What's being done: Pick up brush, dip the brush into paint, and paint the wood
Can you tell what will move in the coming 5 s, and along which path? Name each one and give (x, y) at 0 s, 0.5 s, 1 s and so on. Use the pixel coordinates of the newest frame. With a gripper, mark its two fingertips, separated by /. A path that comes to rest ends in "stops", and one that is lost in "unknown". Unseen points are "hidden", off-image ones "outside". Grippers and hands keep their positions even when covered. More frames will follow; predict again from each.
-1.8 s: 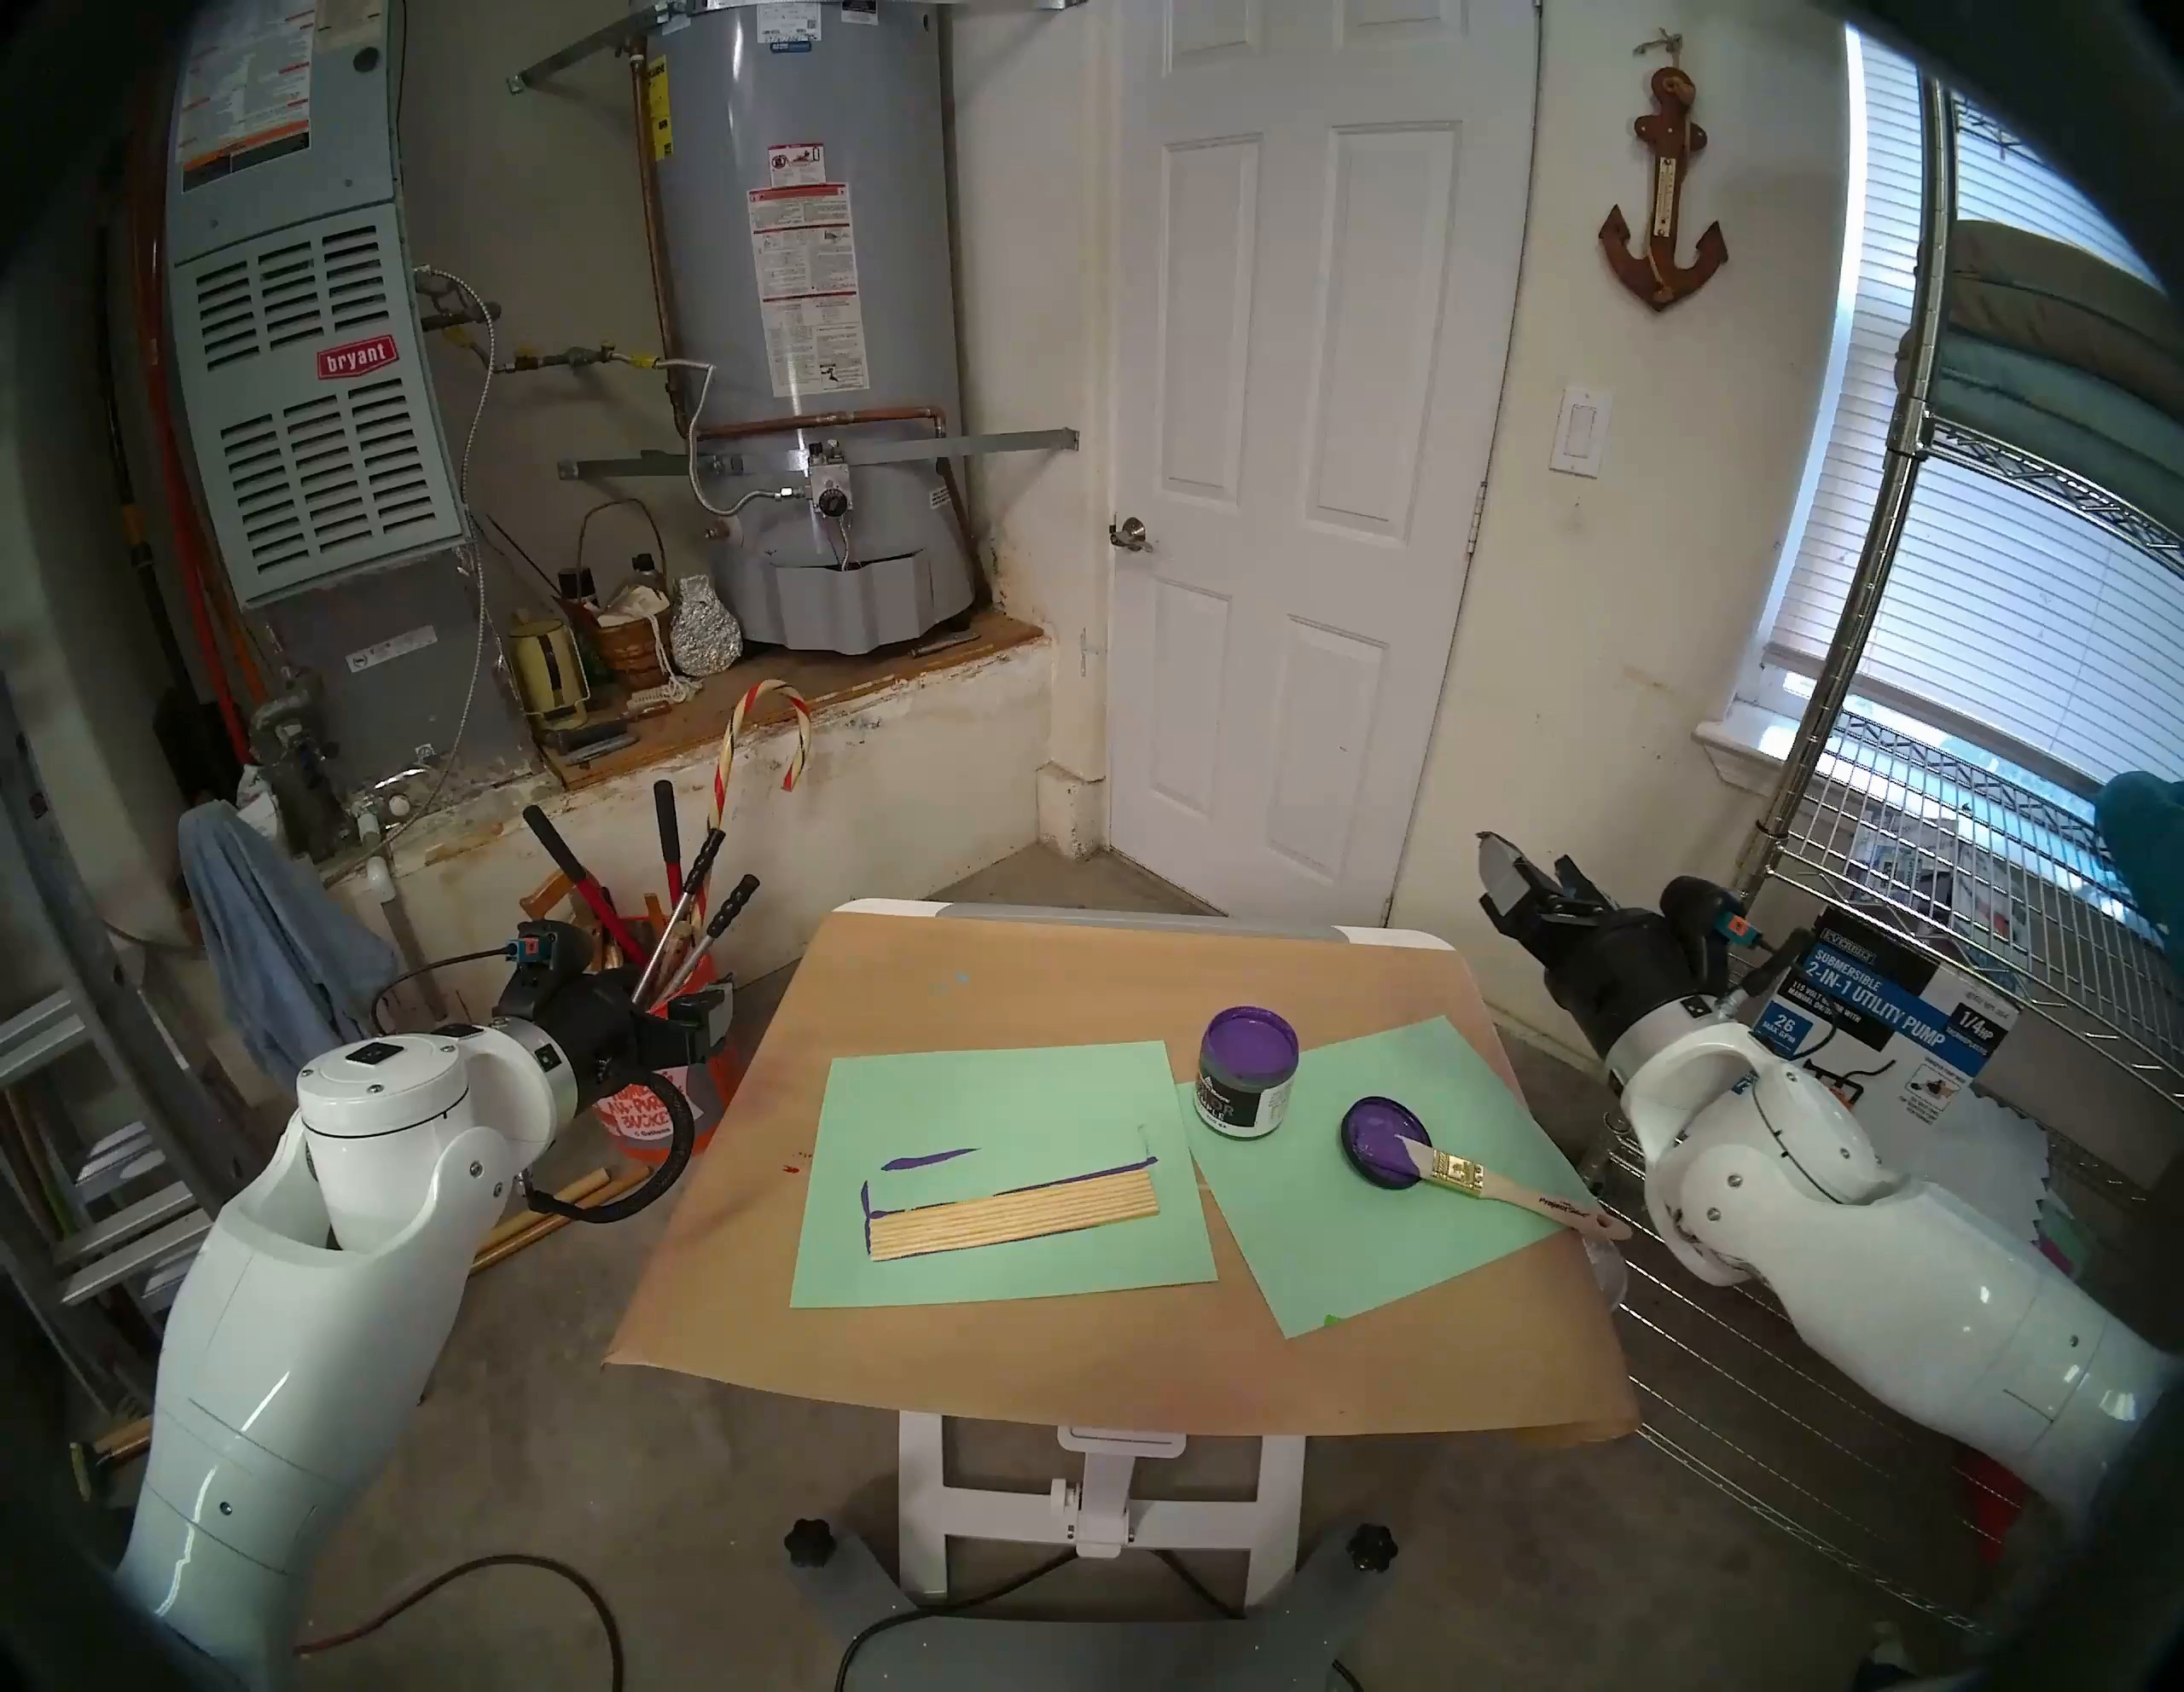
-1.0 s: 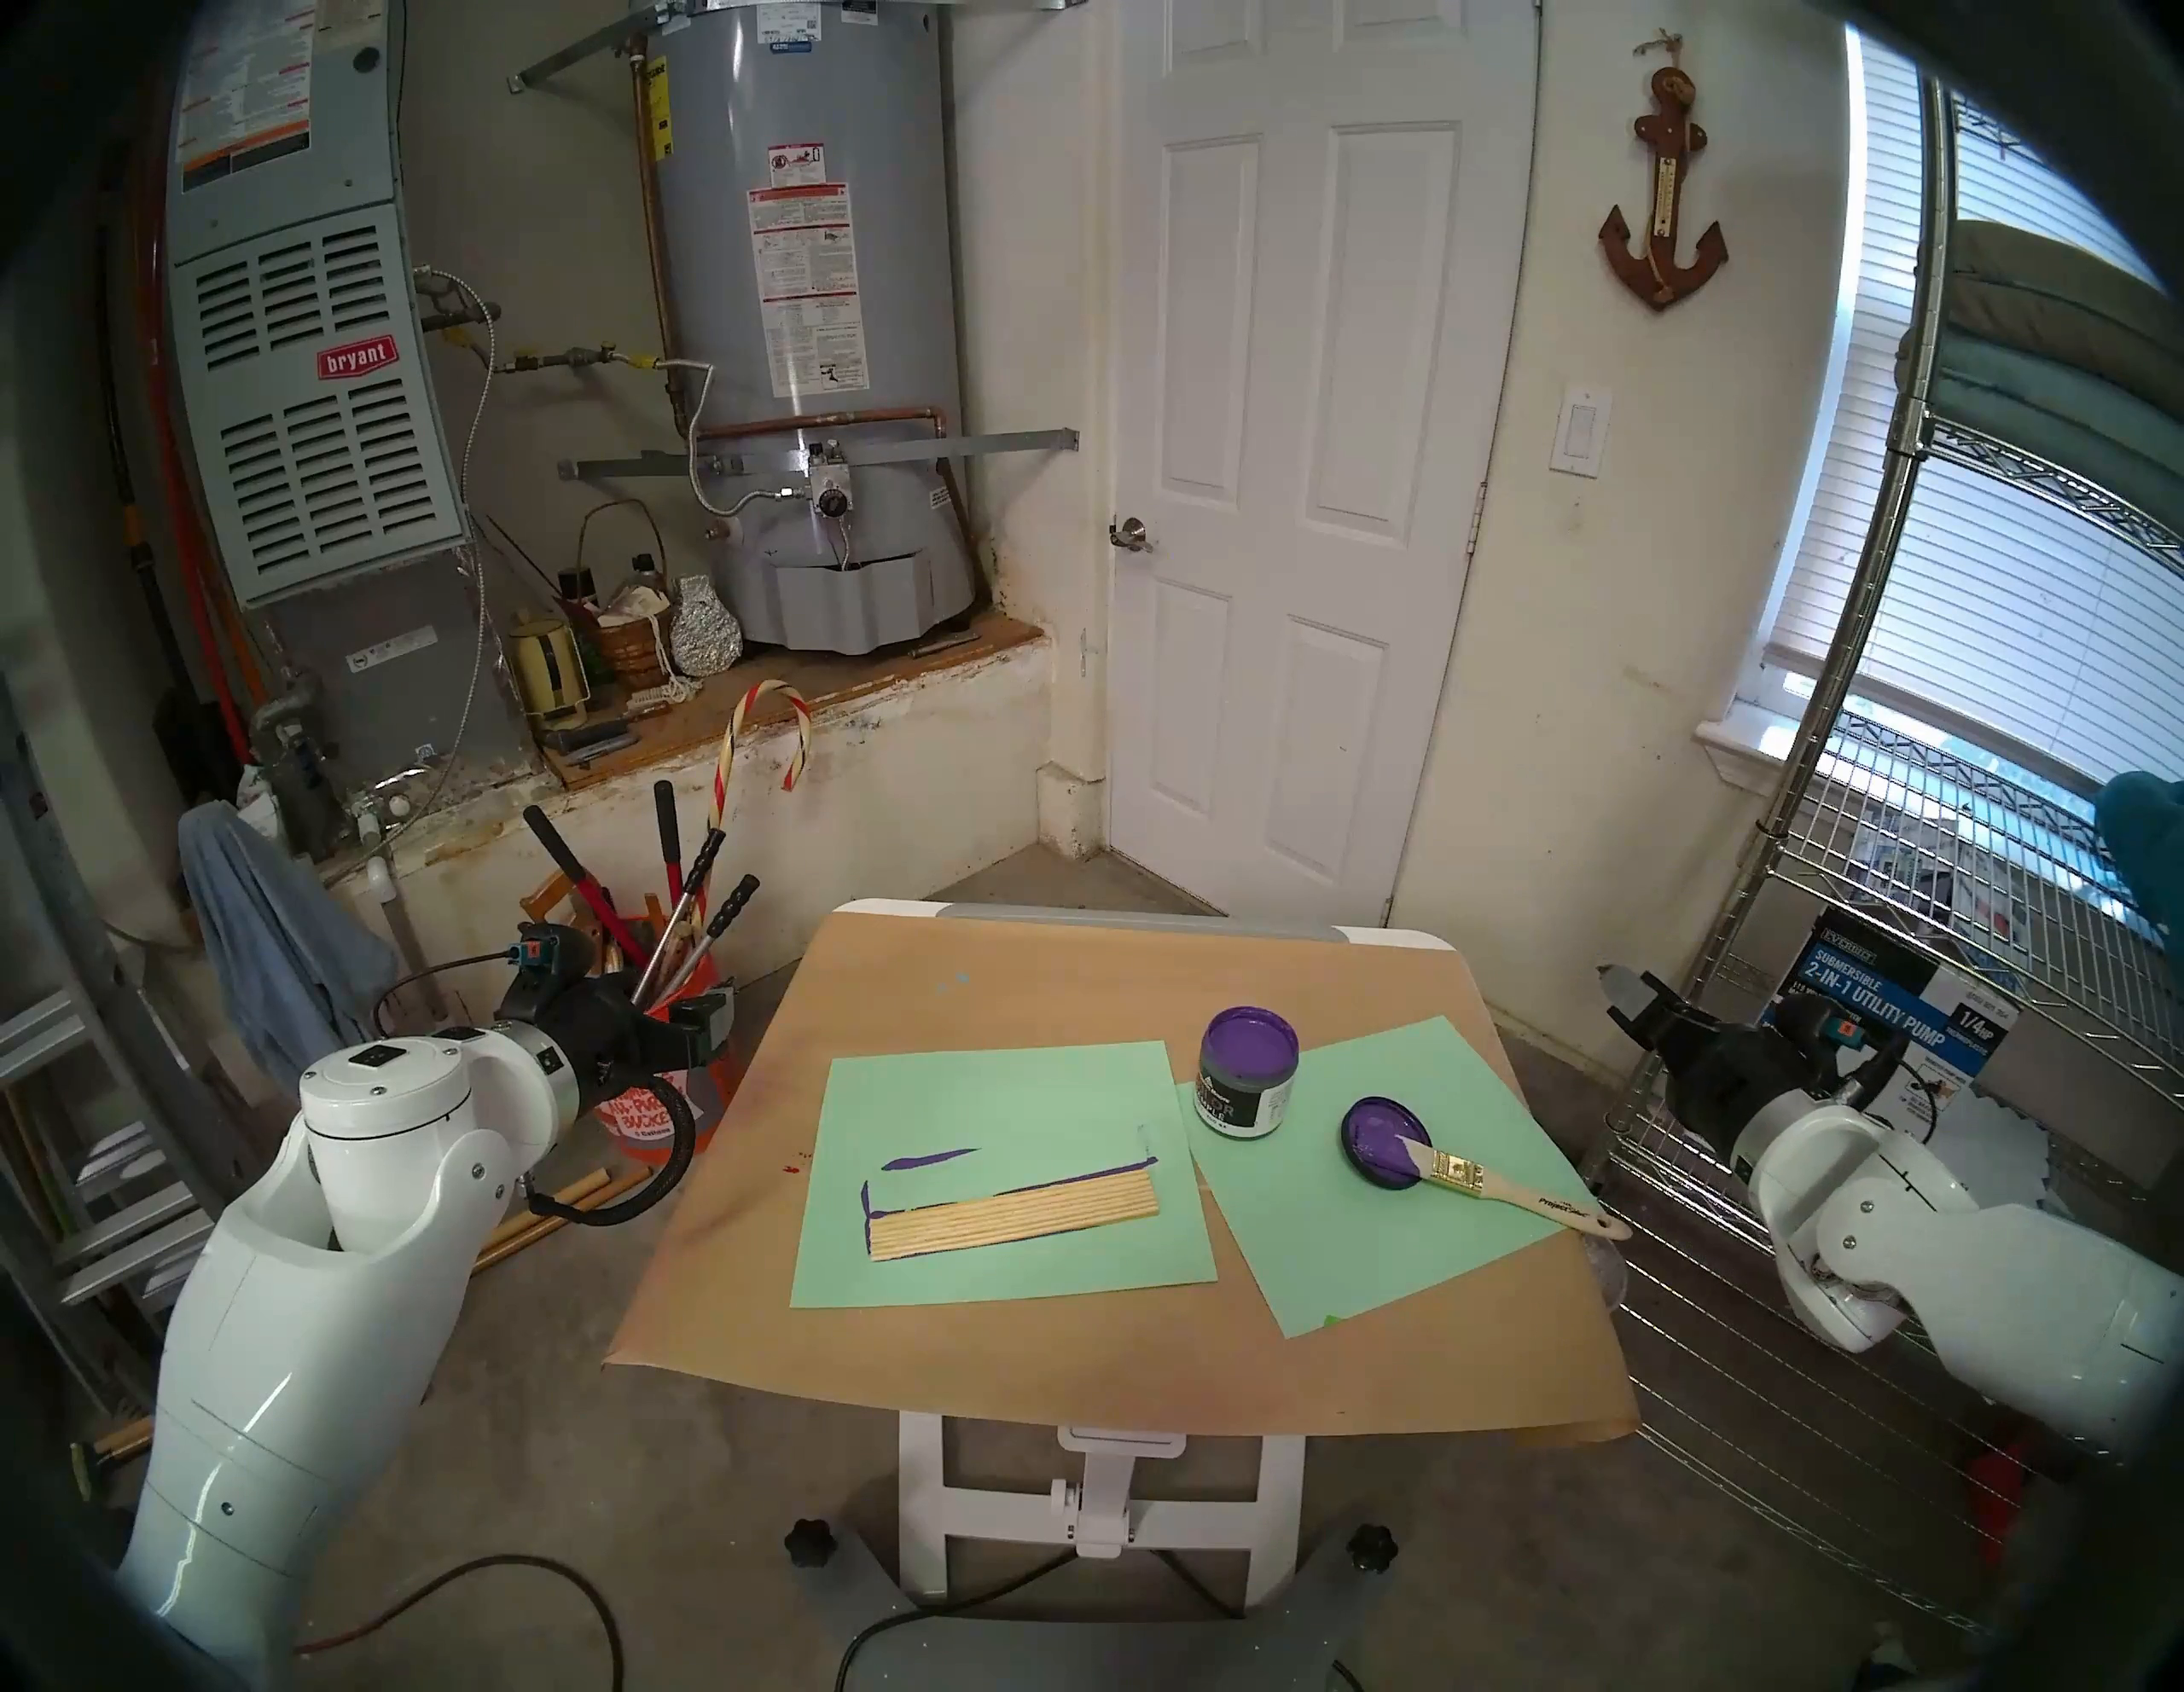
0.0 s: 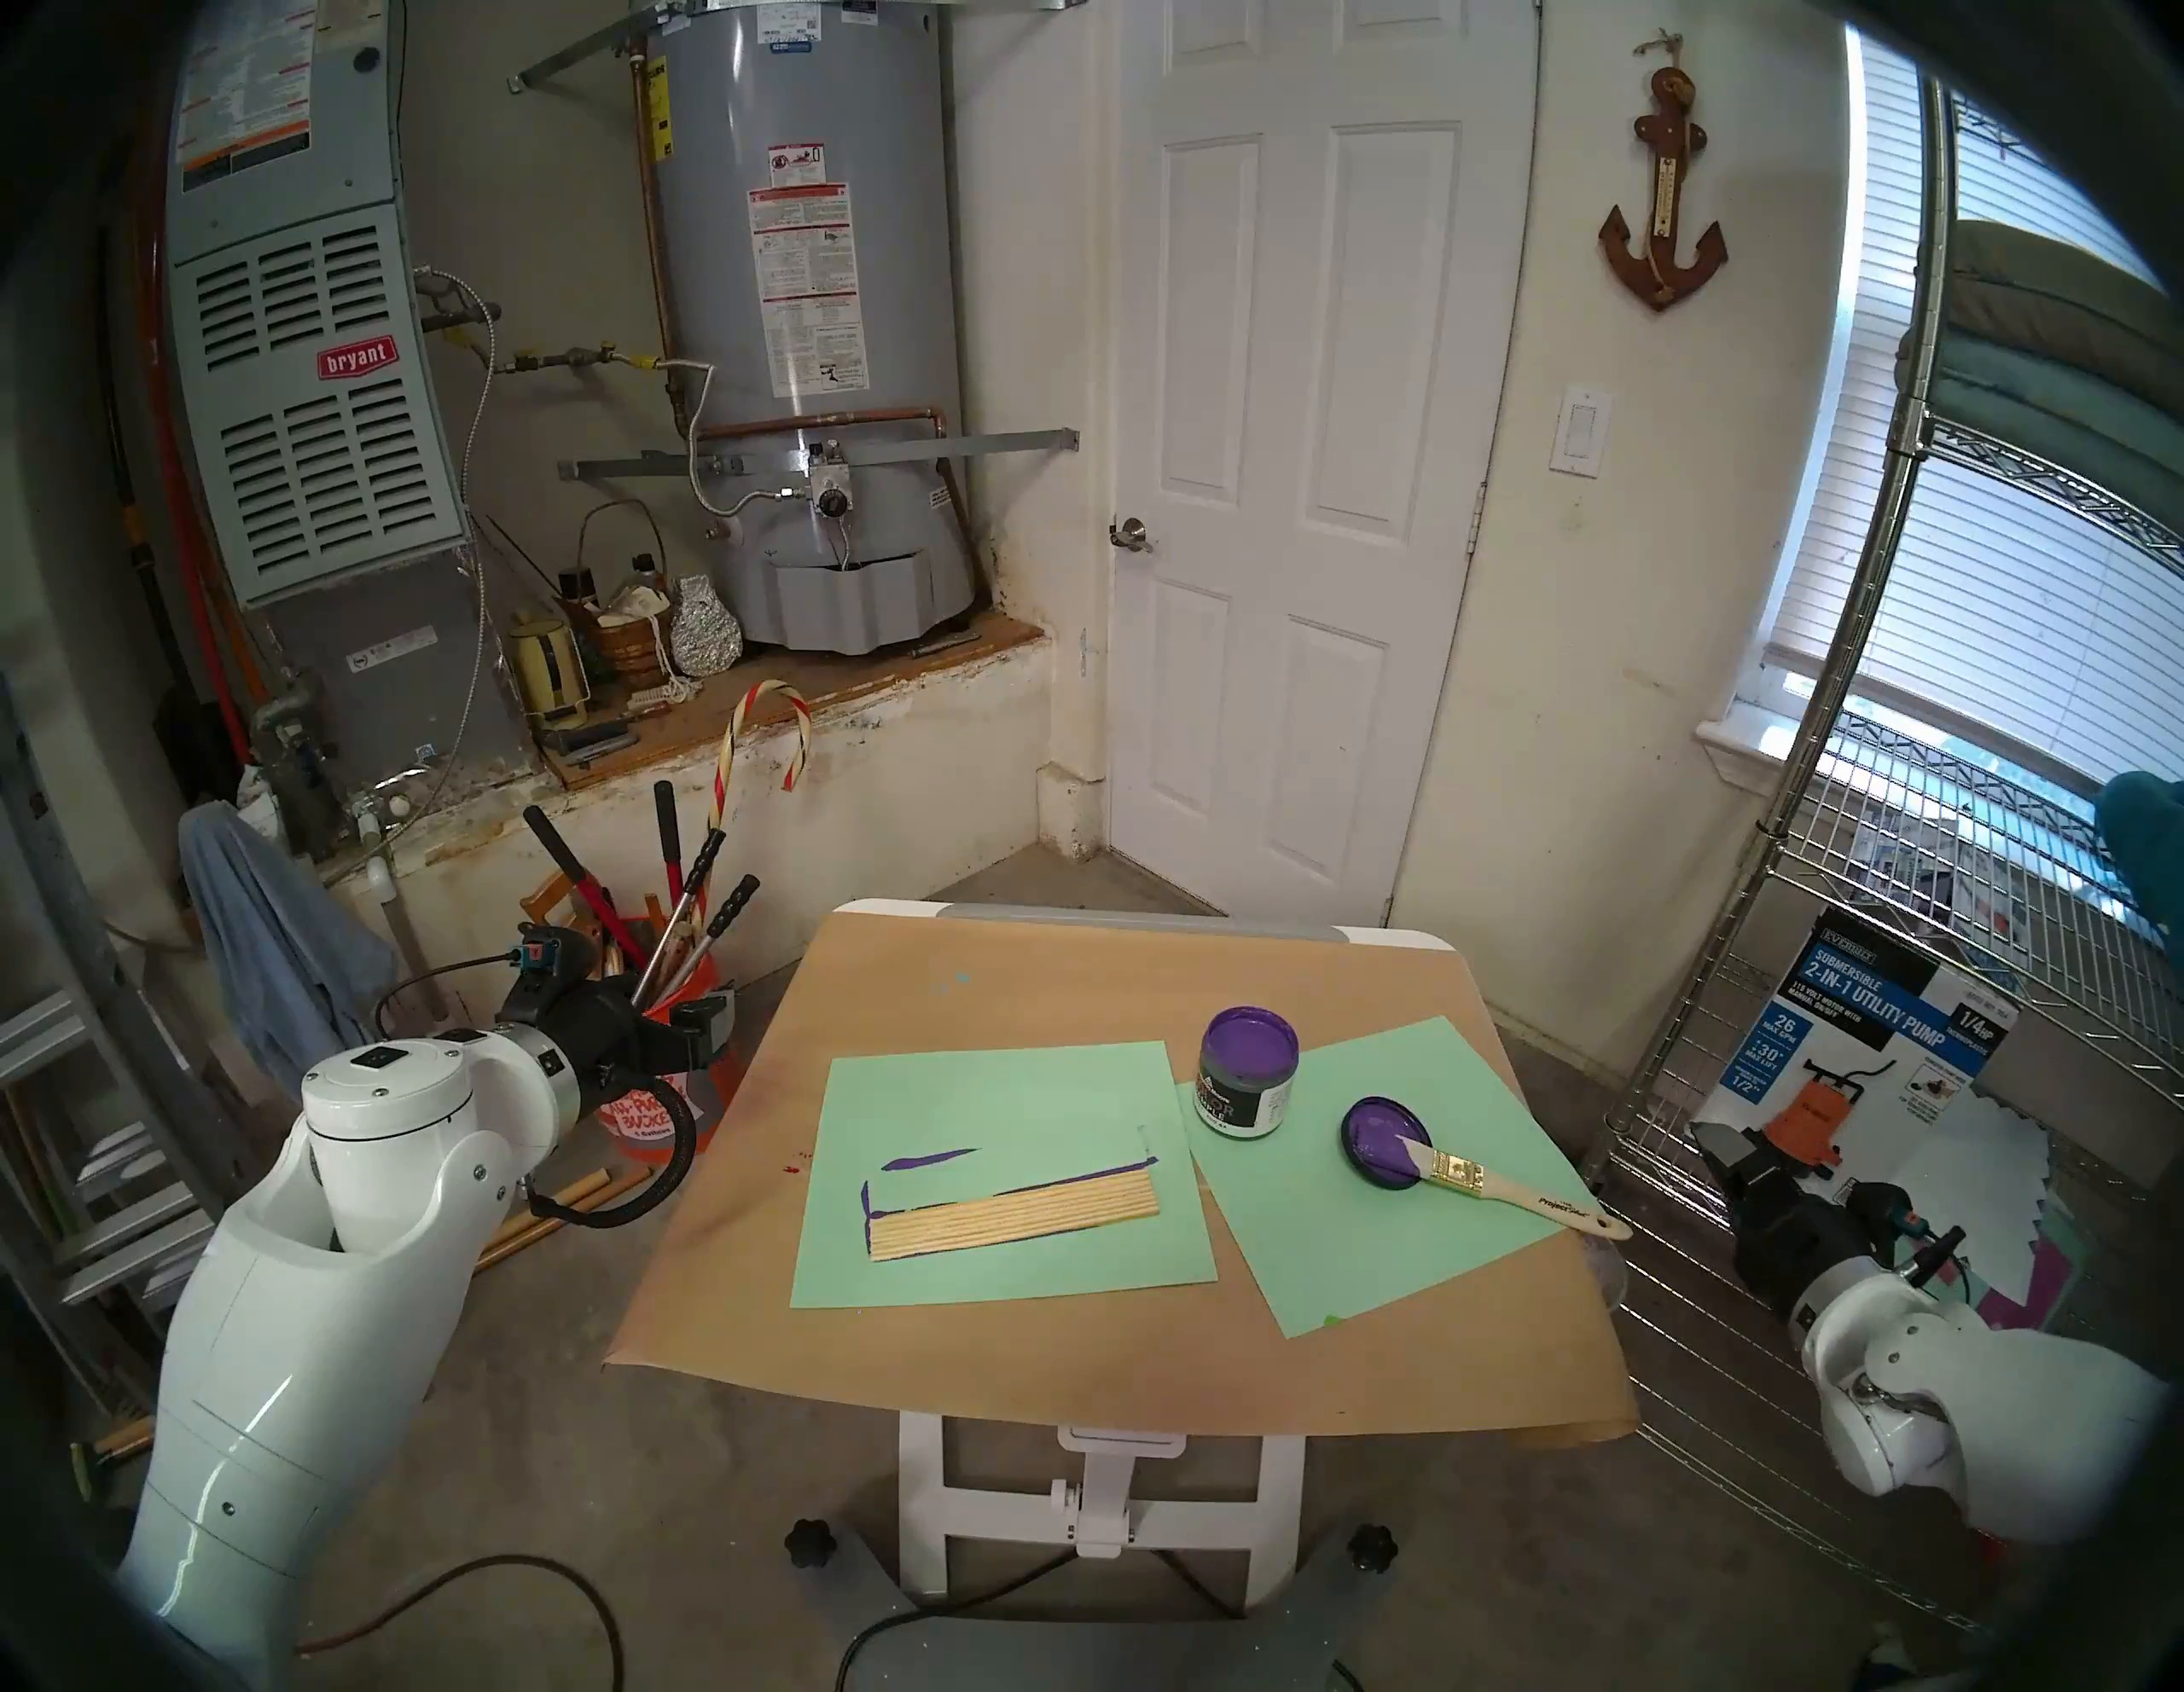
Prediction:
robot's right gripper: (1720, 1195)/(1691, 1126) (1708, 1204)/(1699, 1135) (1695, 1222)/(1719, 1152) (1695, 1281)/(1722, 1216) (1665, 1270)/(1680, 1206) (1625, 1258)/(1634, 1195) (1611, 1245)/(1617, 1183) (1591, 1224)/(1599, 1163) (1582, 1208)/(1592, 1146) (1588, 1201)/(1594, 1163) (1601, 1202)/(1604, 1178)

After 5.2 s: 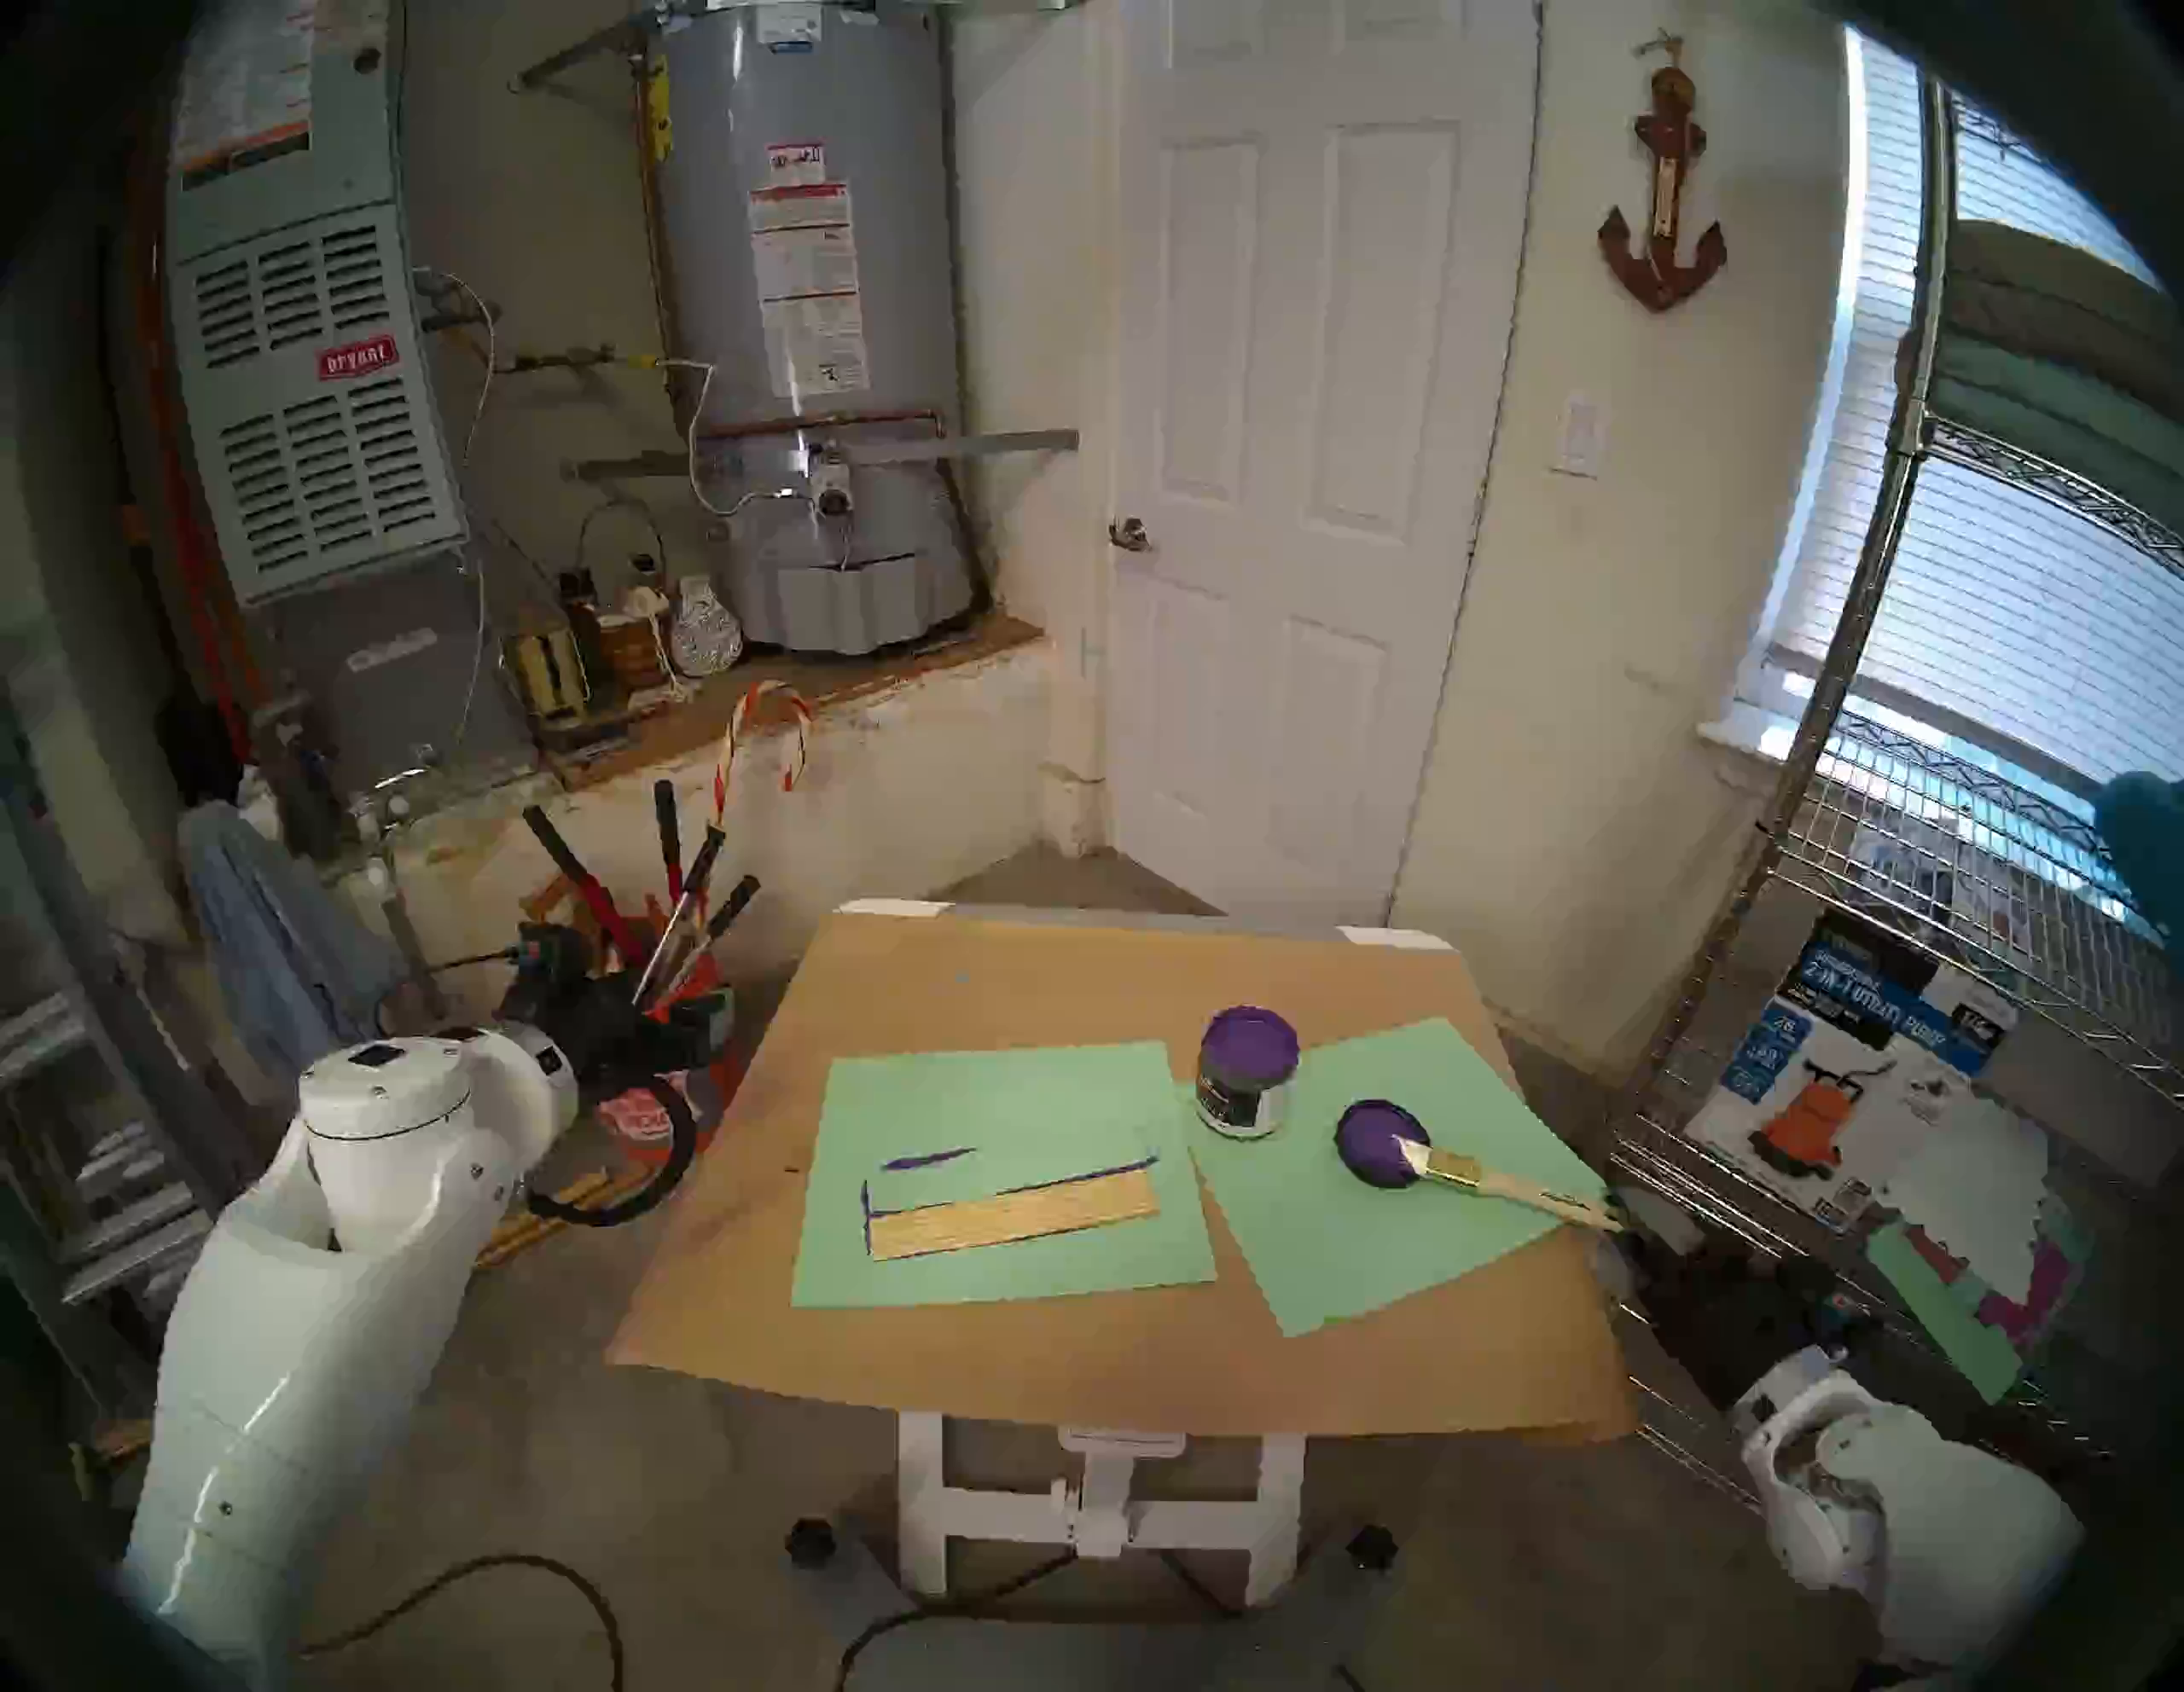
wooden-handled paintbrush: (1478, 1177) (1481, 1180) (1481, 1183) (1481, 1184) (1477, 1179) (1469, 1170) (1462, 1162) (1456, 1156) (1449, 1151) (1443, 1146) (1468, 1100)
robot's right gripper: (1604, 1202)/(1607, 1178) (1598, 1206)/(1602, 1178) (1591, 1213)/(1596, 1179) (1592, 1226)/(1597, 1192) (1586, 1223)/(1592, 1187) (1587, 1206)/(1591, 1181) (1581, 1173)/(1581, 1164) (1582, 1123)/(1582, 1121) (1563, 1125)/(1562, 1123) (1566, 1127)/(1565, 1125) (1602, 1085)/(1602, 1083)

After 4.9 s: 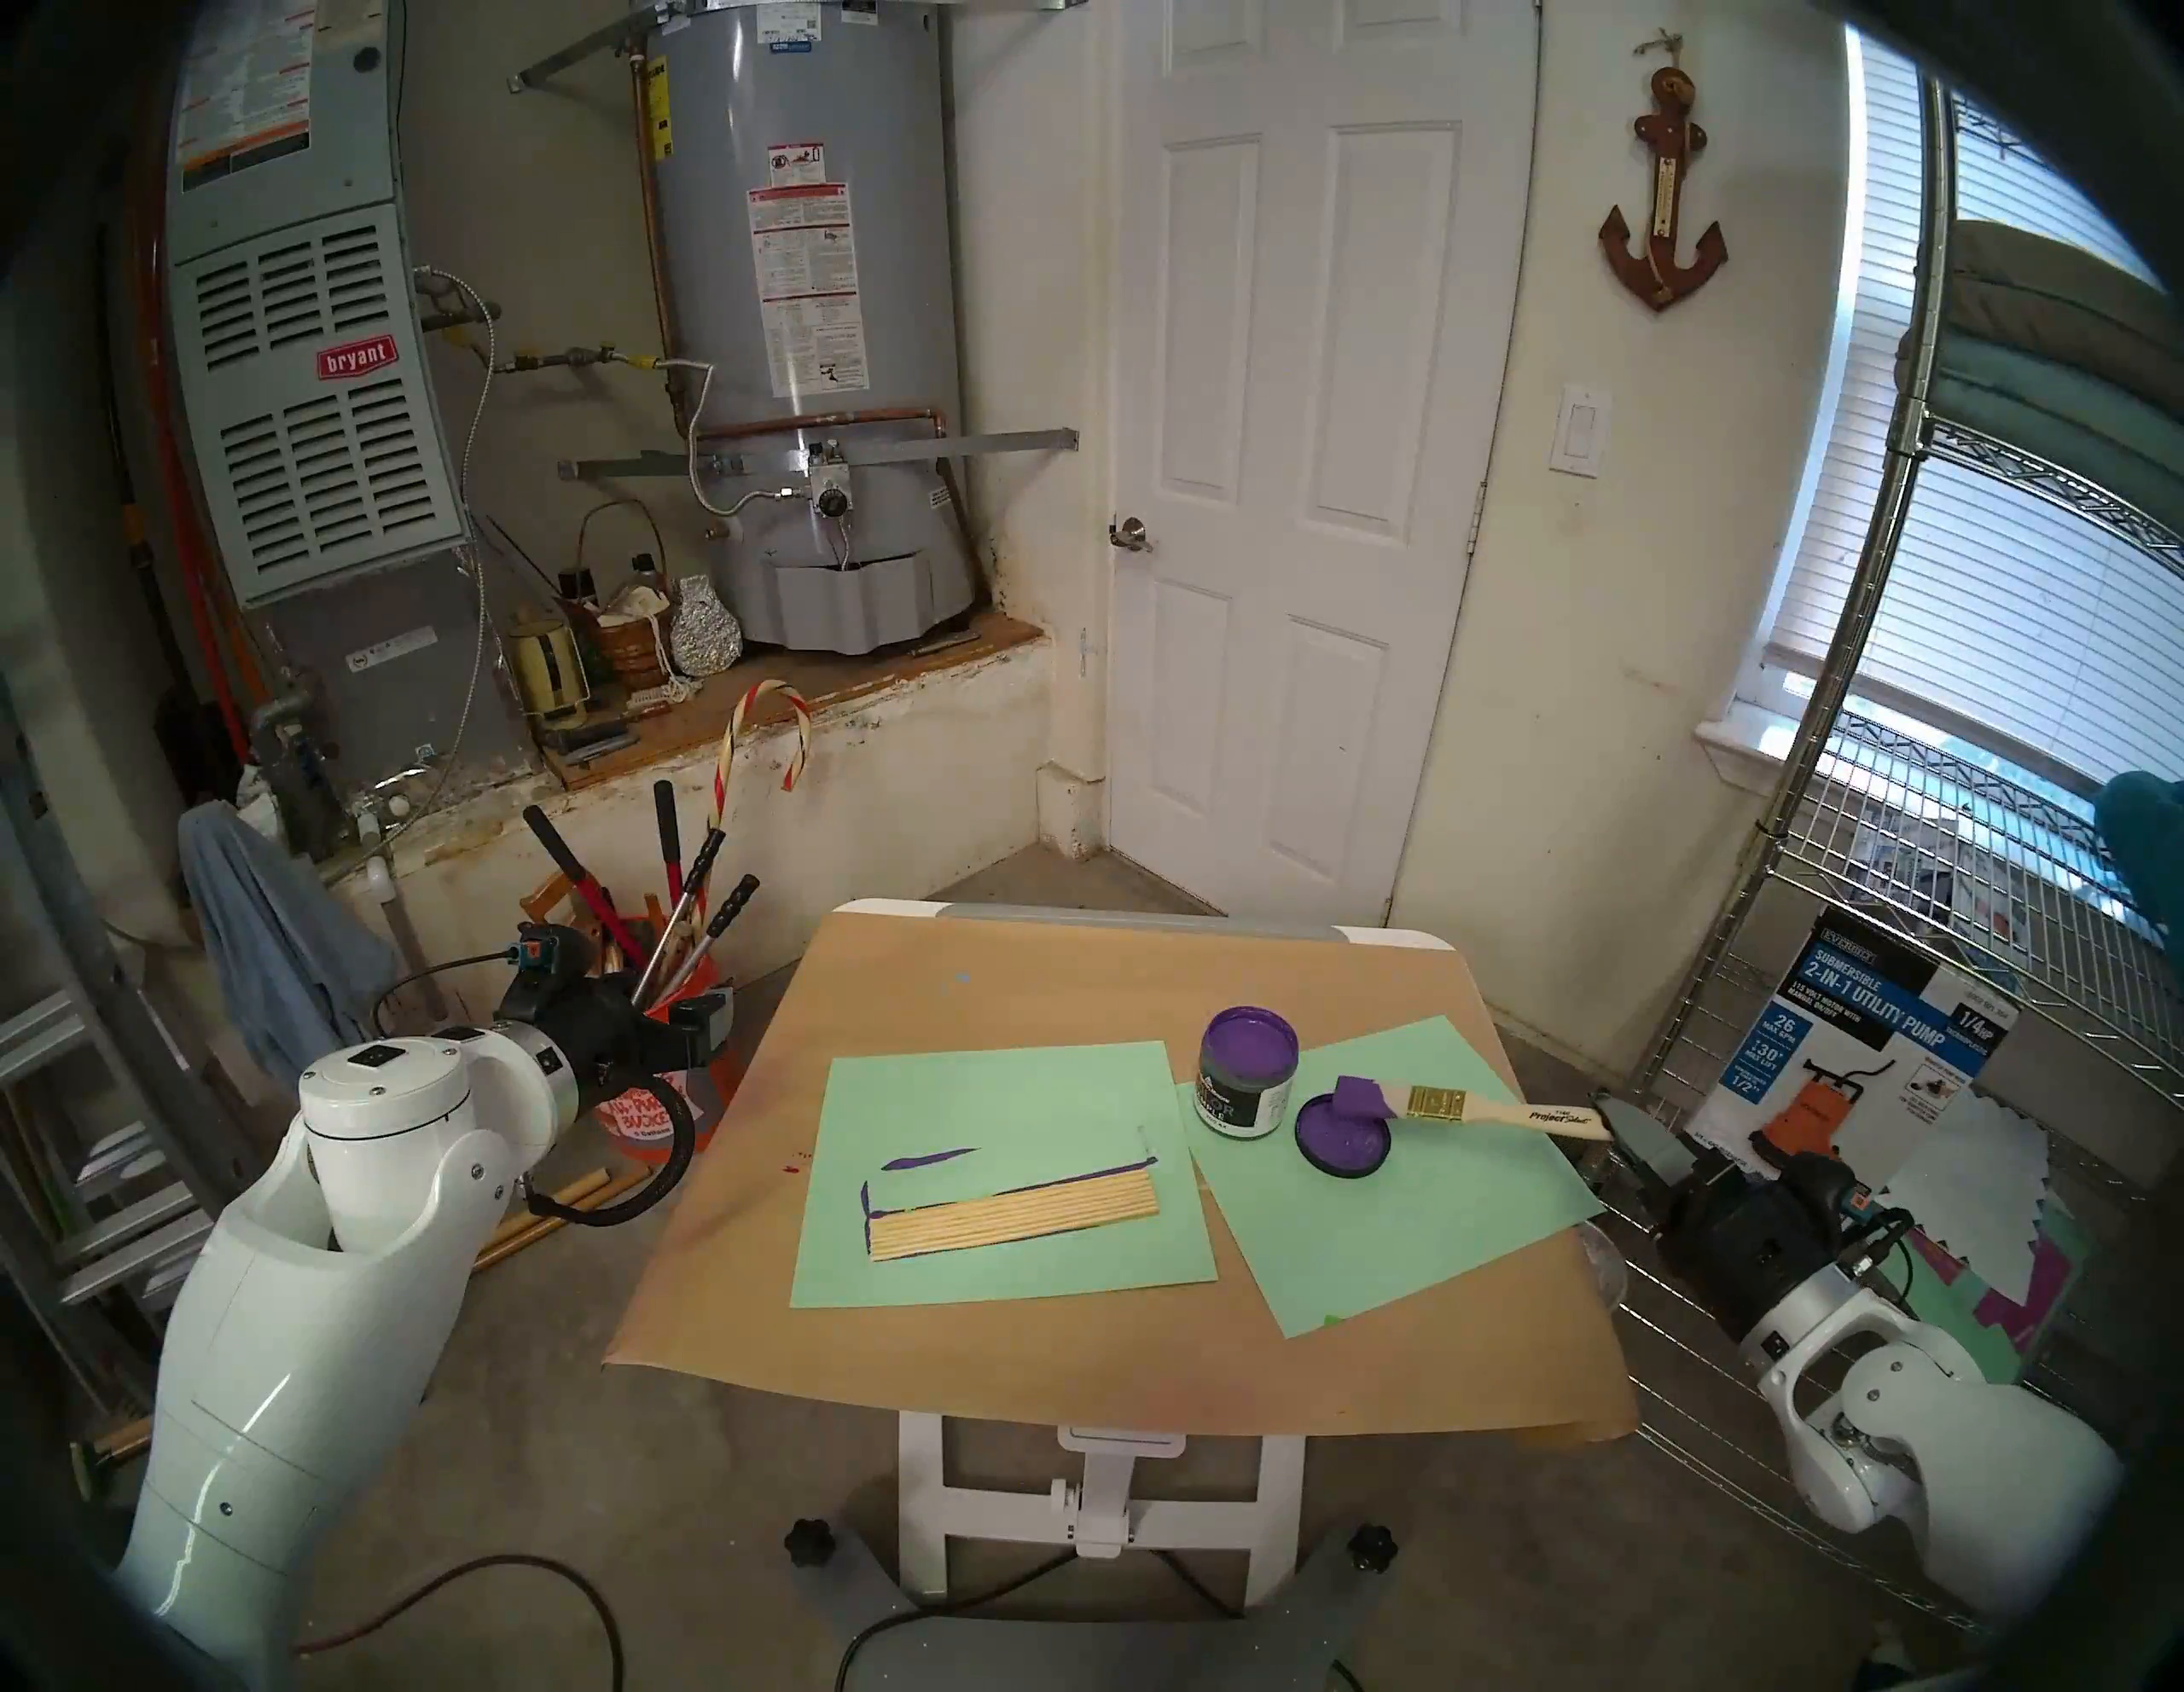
wooden-handled paintbrush: (1464, 1105) (1484, 1077) (1529, 987) (1498, 924) (1428, 917) (1396, 934) (1381, 968) (1373, 992) (1363, 1004) (1351, 1017) (1337, 1017)
robot's right gripper: (1594, 1094)/(1594, 1093) (1619, 1065)/(1619, 1064) (1665, 976)/(1664, 975) (1634, 879)/(1633, 878) (1550, 855)/(1548, 855) (1517, 861)/(1515, 861) (1495, 895)/(1493, 895) (1483, 917)/(1481, 917) (1470, 928)/(1468, 928) (1447, 948)/(1444, 949) (1432, 945)/(1430, 945)

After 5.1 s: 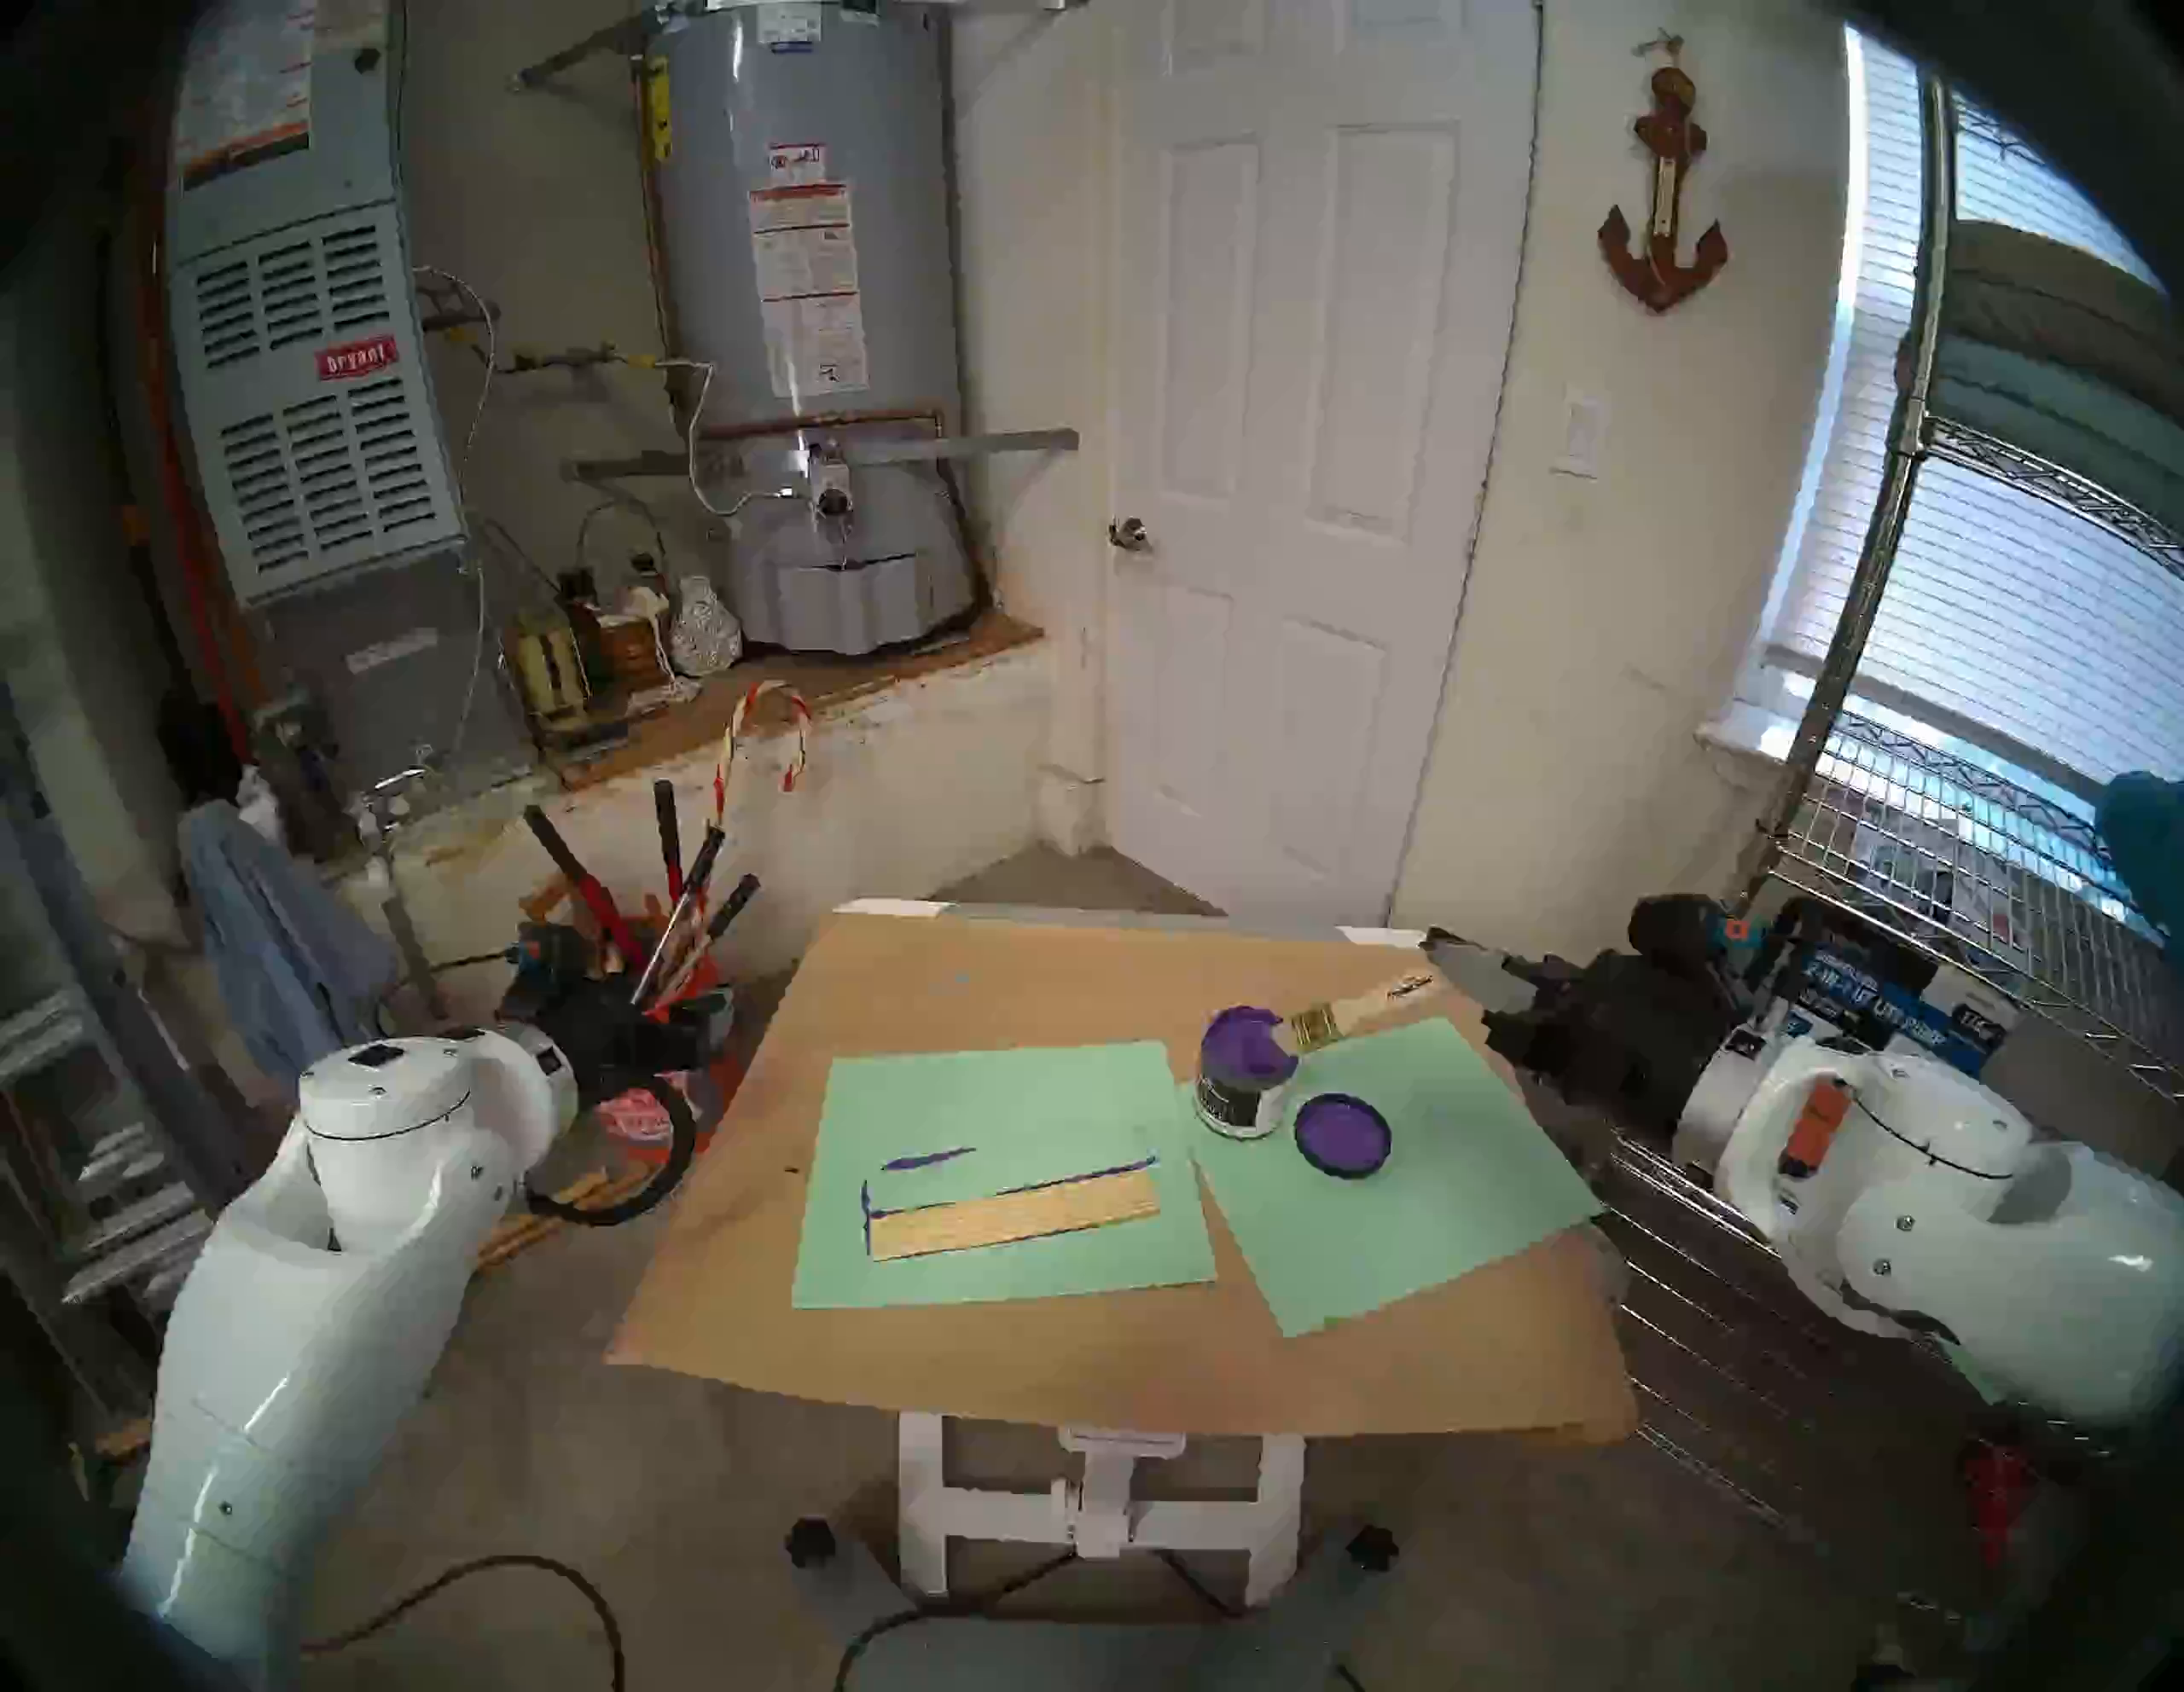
wooden-handled paintbrush: (1334, 1017) (1331, 997) (1320, 1023) (1301, 1038) (1283, 1040) (1290, 1006) (1317, 996) (1322, 1008) (1315, 1020) (1300, 1030) (1293, 1017)
robot's right gripper: (1431, 941)/(1428, 942) (1432, 921)/(1429, 920) (1410, 957)/(1407, 957) (1383, 977)/(1380, 977) (1357, 983)/(1354, 984) (1381, 934)/(1377, 934) (1410, 931)/(1406, 932) (1421, 942)/(1418, 942) (1421, 950)/(1418, 950) (1397, 967)/(1394, 967) (1388, 951)/(1385, 951)

